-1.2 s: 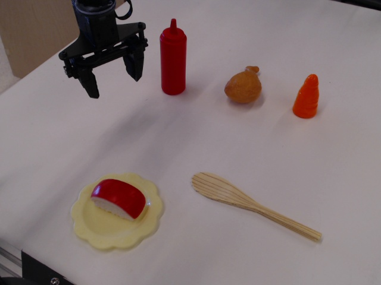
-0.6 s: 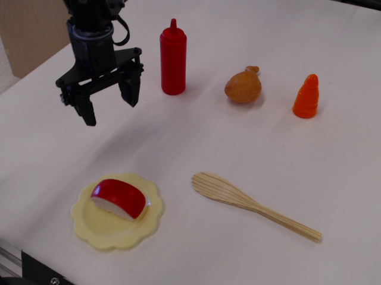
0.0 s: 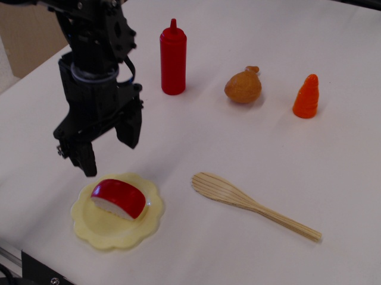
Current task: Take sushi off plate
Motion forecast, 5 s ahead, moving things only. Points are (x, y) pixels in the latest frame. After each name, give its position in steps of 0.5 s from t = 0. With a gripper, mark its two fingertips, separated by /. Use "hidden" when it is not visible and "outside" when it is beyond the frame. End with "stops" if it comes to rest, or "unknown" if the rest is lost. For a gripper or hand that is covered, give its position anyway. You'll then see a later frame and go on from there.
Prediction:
red and white toy sushi: (118, 199) (118, 199) (118, 199) (126, 185) (133, 171) (162, 134) (214, 132) (204, 124) (195, 119) (189, 116) (189, 116)
black robot gripper: (91, 175)/(133, 147) (104, 198)/(147, 171) (109, 211)/(151, 183) (114, 199)/(149, 174) (119, 186)/(147, 164) (148, 148)/(176, 128) (201, 144)/(228, 126) (193, 136)/(218, 119) (182, 132)/(209, 114) (169, 126)/(203, 102) (167, 99)/(202, 73)

